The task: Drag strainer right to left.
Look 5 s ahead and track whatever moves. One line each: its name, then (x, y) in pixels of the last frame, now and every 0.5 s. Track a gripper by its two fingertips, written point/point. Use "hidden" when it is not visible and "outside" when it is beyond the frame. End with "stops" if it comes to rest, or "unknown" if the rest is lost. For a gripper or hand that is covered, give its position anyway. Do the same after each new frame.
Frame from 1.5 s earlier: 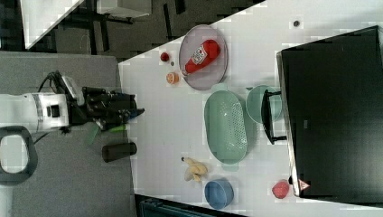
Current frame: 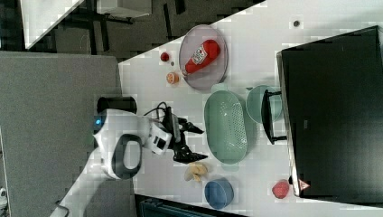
green oval strainer: (226, 127) (226, 127) (222, 128) (217, 129) (208, 128) (196, 132) (185, 132) (173, 131) (166, 131) (159, 131) (155, 134)
black robot gripper: (204, 132)/(208, 156) (211, 113)/(217, 137) (217, 114)/(221, 137) (220, 122)/(223, 143) (207, 123)/(210, 145) (195, 128)/(198, 149) (184, 126)/(186, 147) (173, 124)/(174, 144) (163, 124)/(164, 143) (154, 125)/(156, 144) (152, 131)/(154, 150)

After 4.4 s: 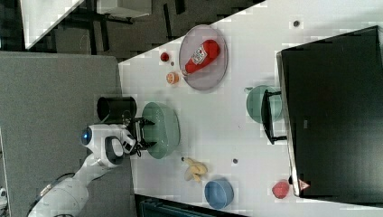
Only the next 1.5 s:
green oval strainer: (160, 130) (156, 133) stops
black robot gripper: (155, 123)/(157, 143) (152, 129)/(155, 149) (149, 132)/(148, 149) (146, 130)/(136, 142)

